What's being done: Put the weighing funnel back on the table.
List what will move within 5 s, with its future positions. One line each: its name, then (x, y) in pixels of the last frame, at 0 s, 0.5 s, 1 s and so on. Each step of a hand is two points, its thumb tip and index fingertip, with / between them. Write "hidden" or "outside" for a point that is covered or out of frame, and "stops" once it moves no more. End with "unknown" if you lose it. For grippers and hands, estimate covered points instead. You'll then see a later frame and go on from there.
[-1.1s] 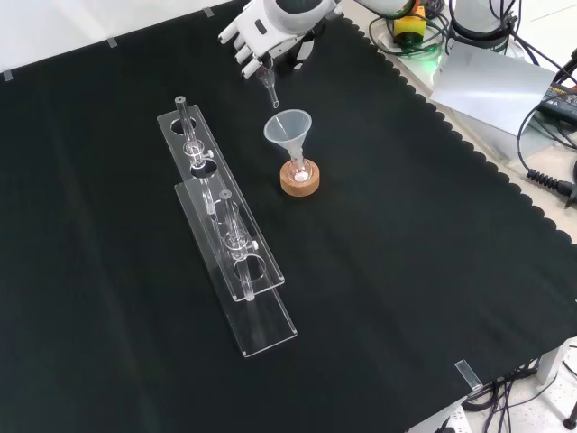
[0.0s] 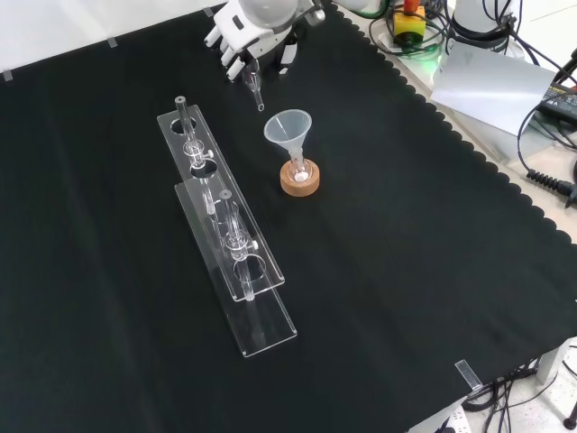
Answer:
glass weighing funnel: (253, 83) (246, 86) (241, 95) (236, 104) (234, 118) (232, 130) (231, 138) (233, 143) (235, 145) (234, 146) (230, 143)
white robot hand: (276, 78)/(232, 80) (268, 84)/(225, 84) (262, 93)/(221, 93) (257, 103)/(218, 102) (254, 117)/(217, 117) (252, 129)/(215, 129) (252, 137)/(215, 137) (253, 141)/(218, 142) (254, 144)/(219, 145) (254, 144)/(218, 144) (251, 140)/(214, 141)

